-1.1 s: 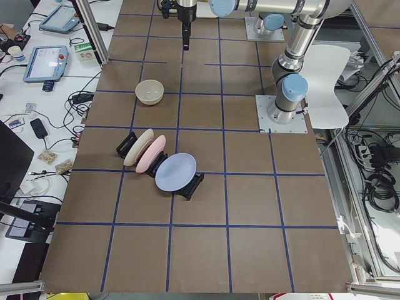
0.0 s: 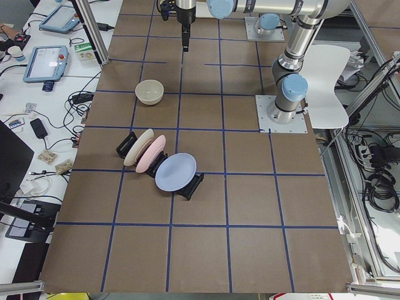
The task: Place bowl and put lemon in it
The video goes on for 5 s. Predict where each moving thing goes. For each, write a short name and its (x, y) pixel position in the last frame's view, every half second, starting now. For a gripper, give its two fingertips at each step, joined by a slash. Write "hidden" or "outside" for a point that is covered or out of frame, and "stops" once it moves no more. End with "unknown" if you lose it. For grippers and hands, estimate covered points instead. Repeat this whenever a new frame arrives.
cream bowl: (149, 92) (149, 92) (149, 92) (149, 92) (149, 92) (149, 90) (149, 84) (157, 70) (169, 56) (174, 55) (175, 56)
yellow lemon: hidden hidden (176, 3) (176, 3) (176, 3) (176, 3) hidden hidden (174, 1) (173, 6) (174, 19)
robot's left gripper: (186, 51)/(187, 39) (174, 65)/(175, 52) (154, 95)/(156, 82) (149, 108)/(151, 95) (150, 108)/(152, 97) (149, 104)/(149, 104) (148, 100)/(148, 100) (157, 77)/(157, 77) (171, 66)/(171, 66) (175, 66)/(175, 66) (174, 67)/(174, 60)
robot's right gripper: outside outside outside (175, 6)/outside (178, 9)/(175, 3) (178, 6)/(176, 2) outside outside (174, 7)/(174, 2) (174, 11)/(175, 6) (175, 18)/(176, 13)

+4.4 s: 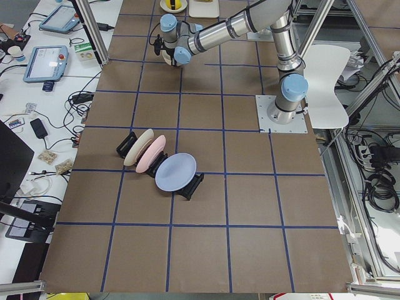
yellow lemon: (173, 4) (174, 17) (174, 30) (175, 44) (175, 53) (176, 59) stops
robot's left gripper: (175, 66)/(175, 66) (175, 67)/(175, 62) (174, 64)/(174, 51) (182, 60)/(185, 48) (188, 55)/(190, 43) (187, 54)/(189, 41) (187, 51)/(189, 38) stops
robot's right gripper: (174, 11)/(174, 6) (175, 17)/(176, 12) (174, 27)/(175, 22) (177, 51)/(179, 45) (177, 59)/(178, 53) (175, 57)/(178, 48) (175, 33)/(178, 25) (187, 2)/outside outside stops

